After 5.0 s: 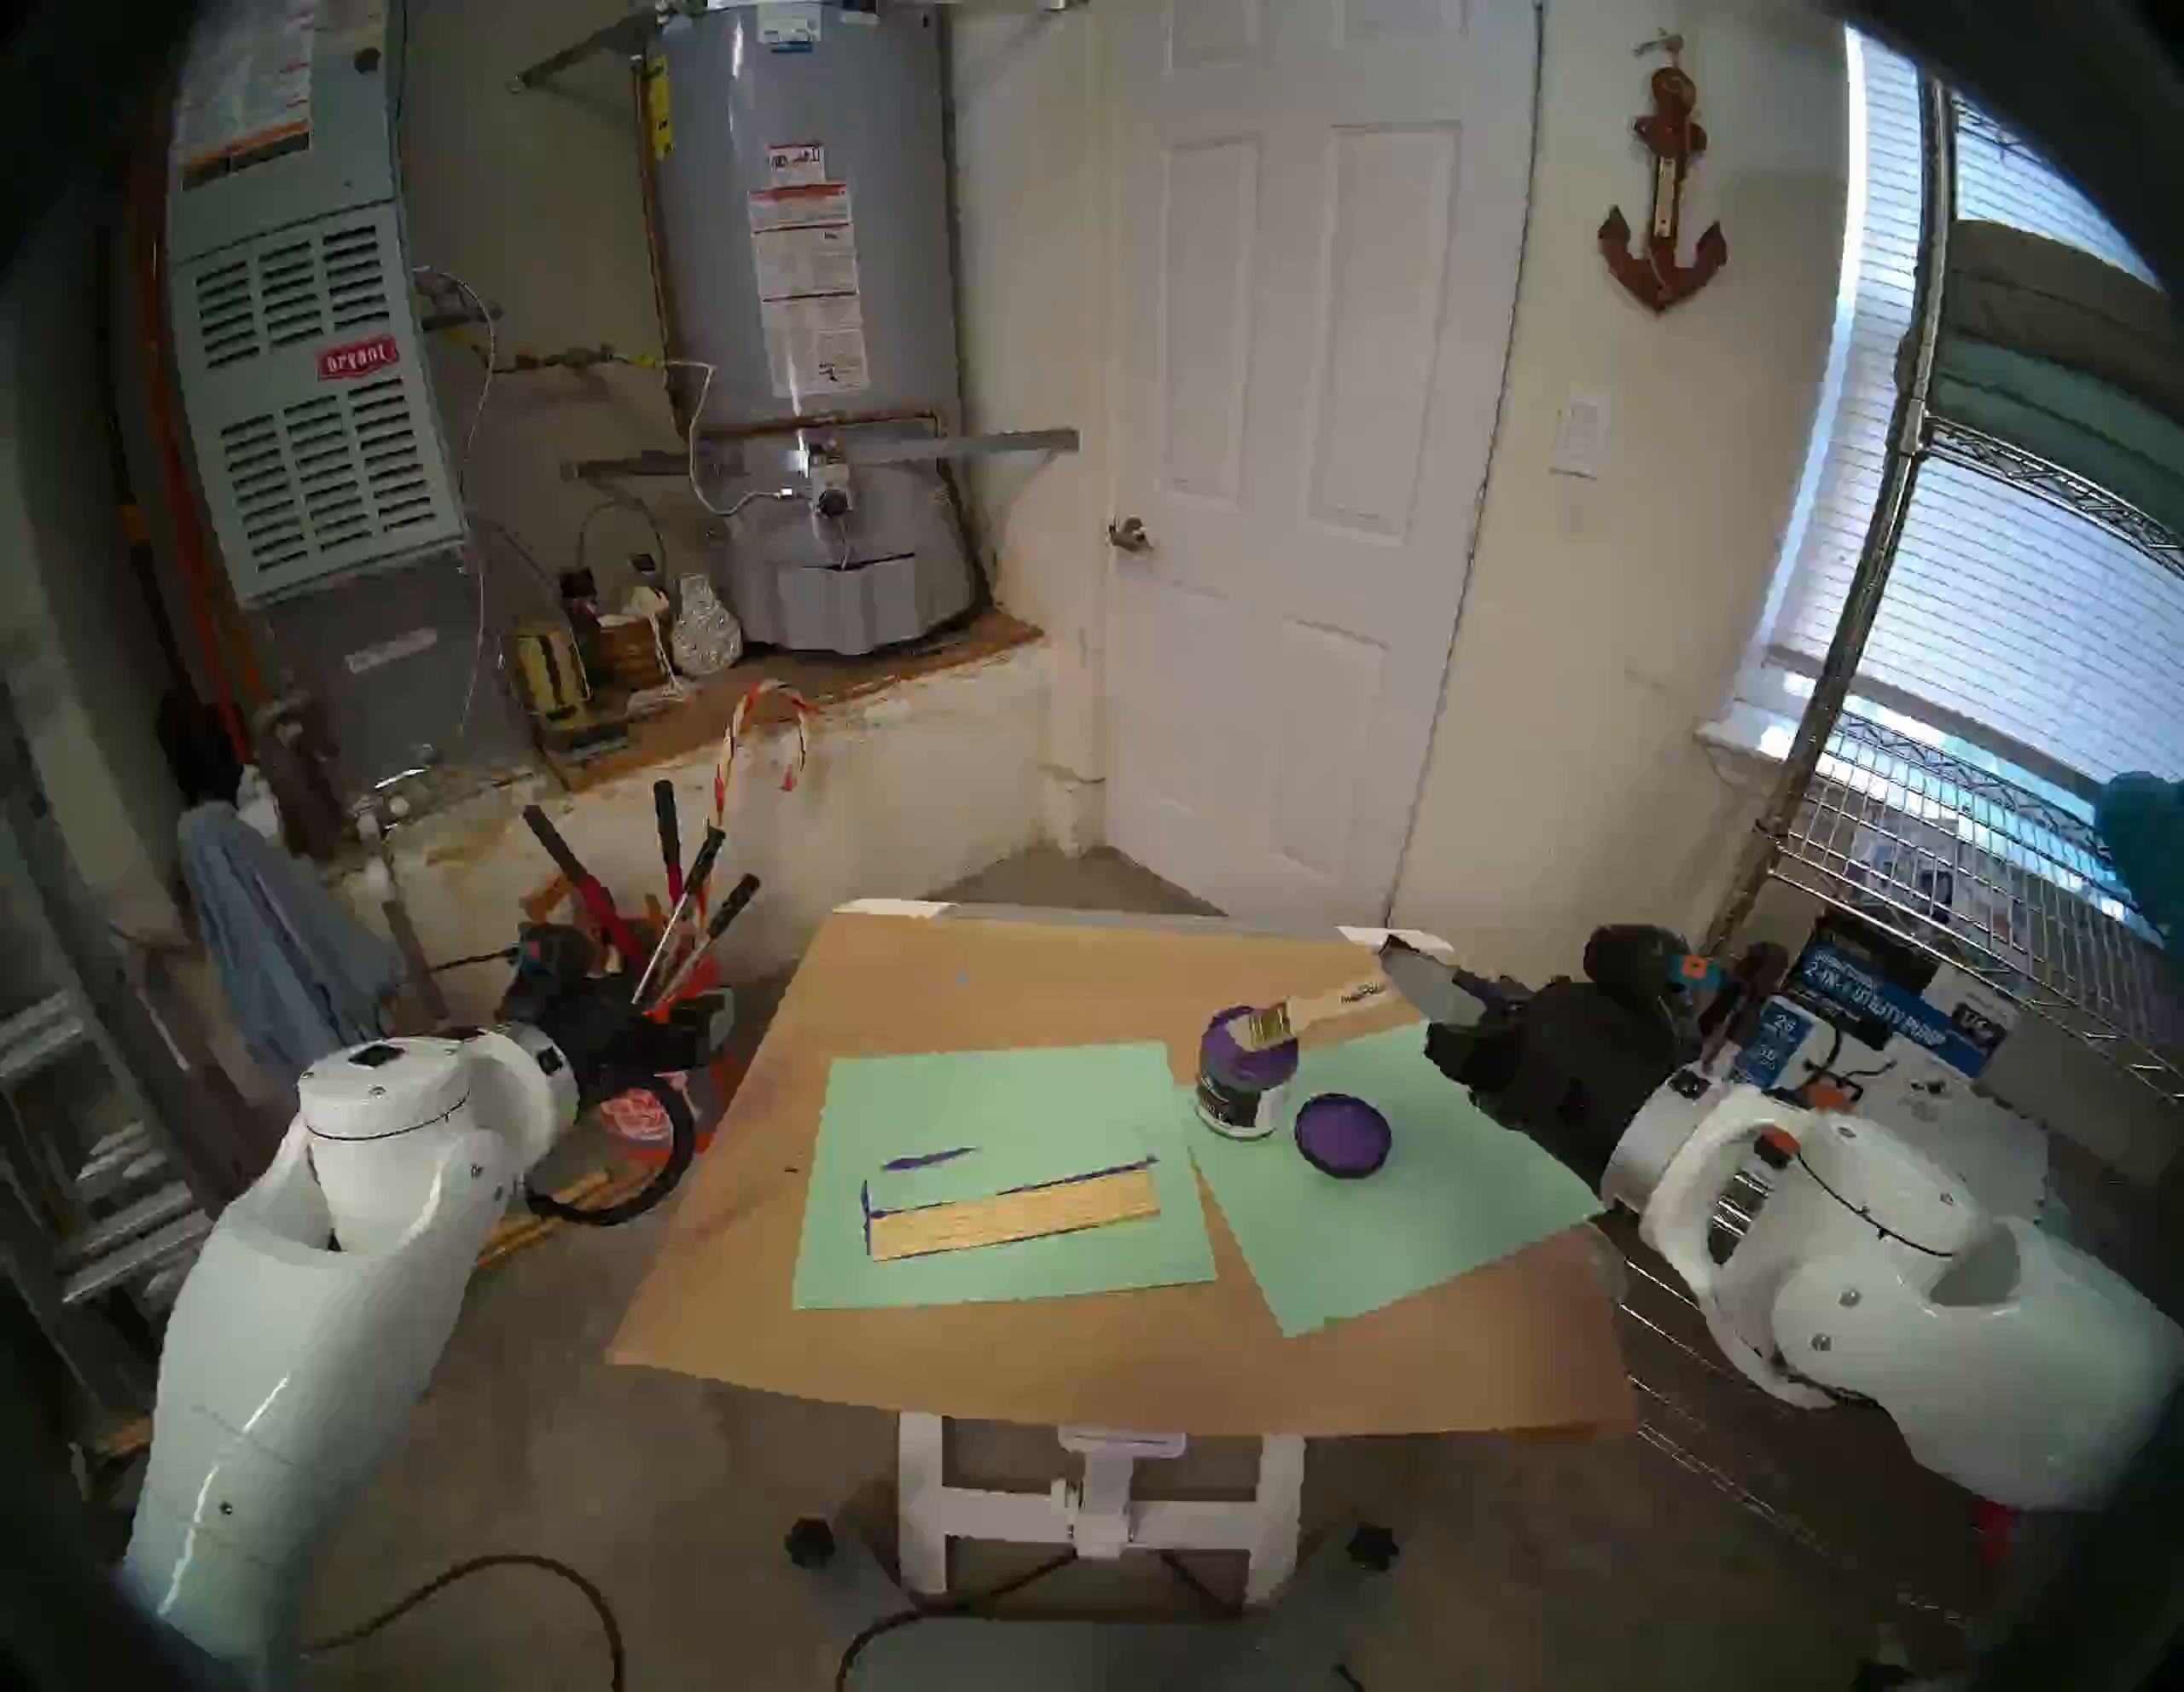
wooden-handled paintbrush: (1293, 1017) (1290, 999) (1270, 968) (1181, 1019) (1076, 1089) (1016, 1109) (980, 1128) (965, 1156) (956, 1176) stops
robot's right gripper: (1388, 951)/(1385, 951) (1387, 933)/(1384, 932) (1385, 903)/(1382, 902) (1296, 959)/(1293, 958) (1180, 1020)/(1177, 1019) (1111, 1033)/(1109, 1032) (1085, 1054)/(1081, 1053) (1065, 1084)/(1062, 1083) (1059, 1100)/(1055, 1099) stops

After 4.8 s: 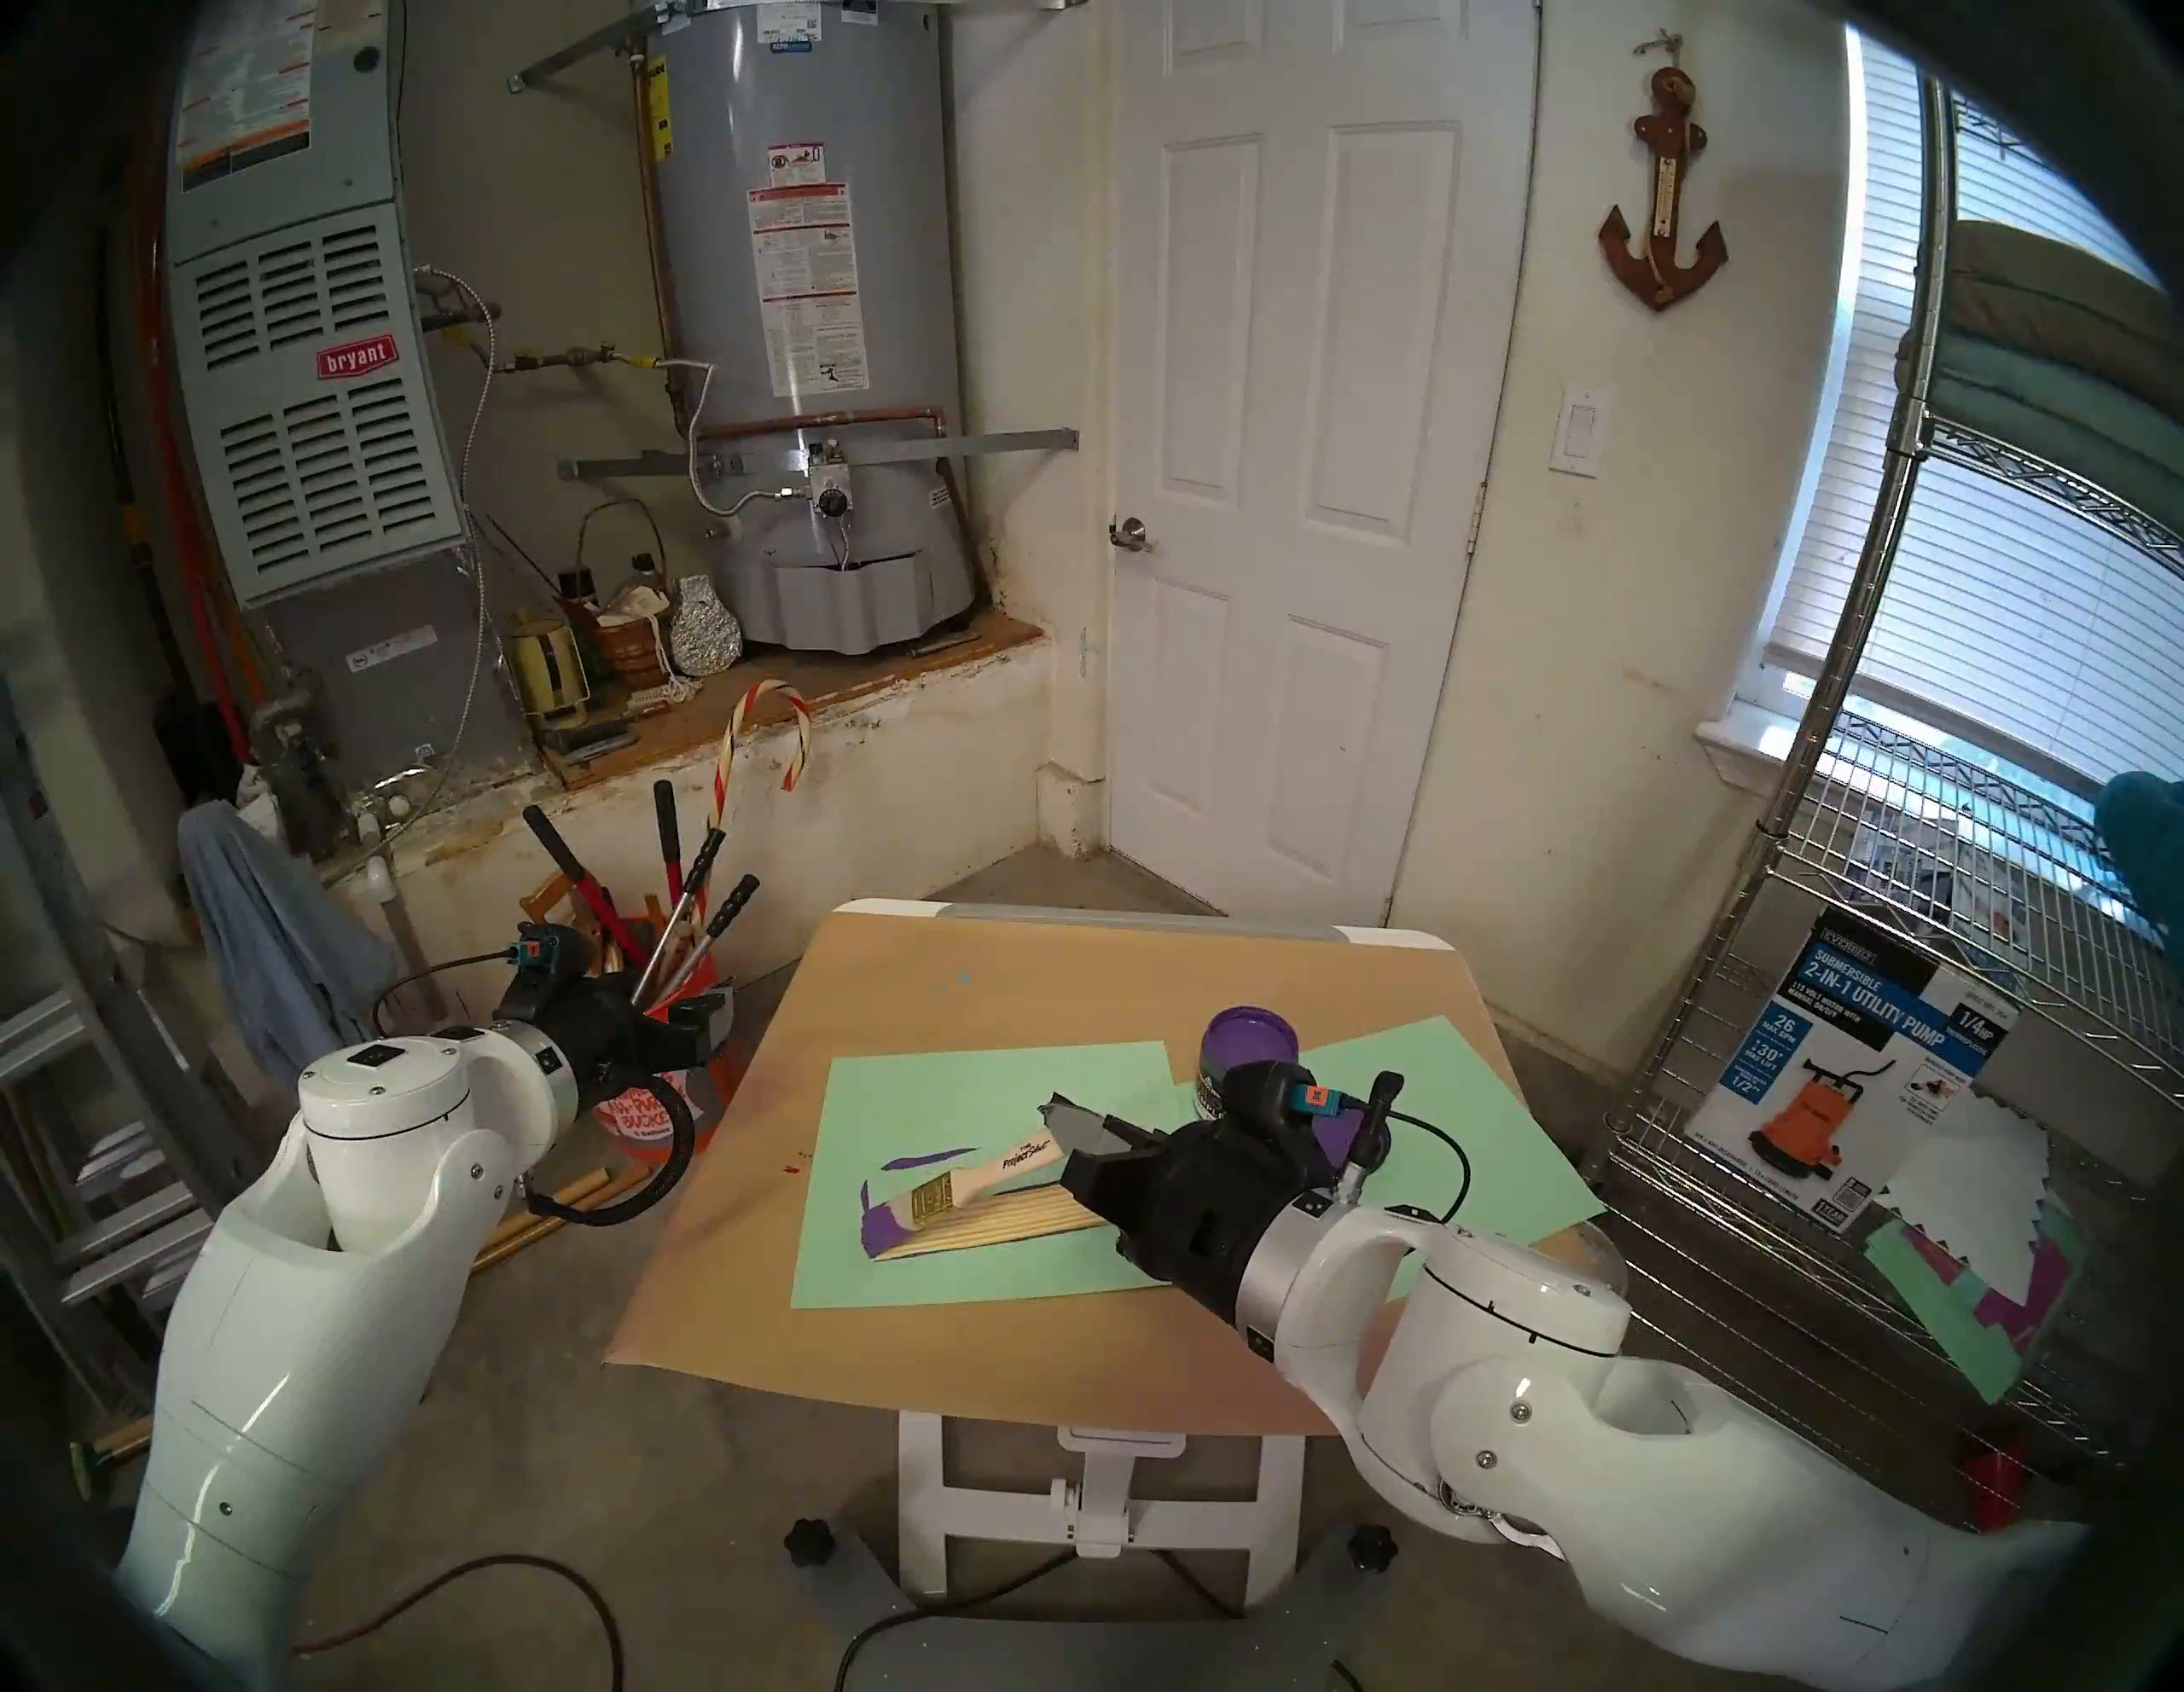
wooden-handled paintbrush: (959, 1187) (968, 1189) (976, 1190) (986, 1194) (1000, 1194) (1021, 1194) (1042, 1194) (1060, 1191) (1078, 1187) (1102, 1187) (1119, 1184)
robot's right gripper: (1055, 1111)/(1052, 1110) (1052, 1116)/(1049, 1115) (1076, 1117)/(1072, 1116) (1084, 1119)/(1081, 1118) (1101, 1124)/(1098, 1123) (1125, 1131)/(1122, 1130) (1149, 1130)/(1146, 1129) (1165, 1119)/(1162, 1119) (1186, 1115)/(1183, 1115) (1212, 1124)/(1209, 1123) (1229, 1123)/(1226, 1122)

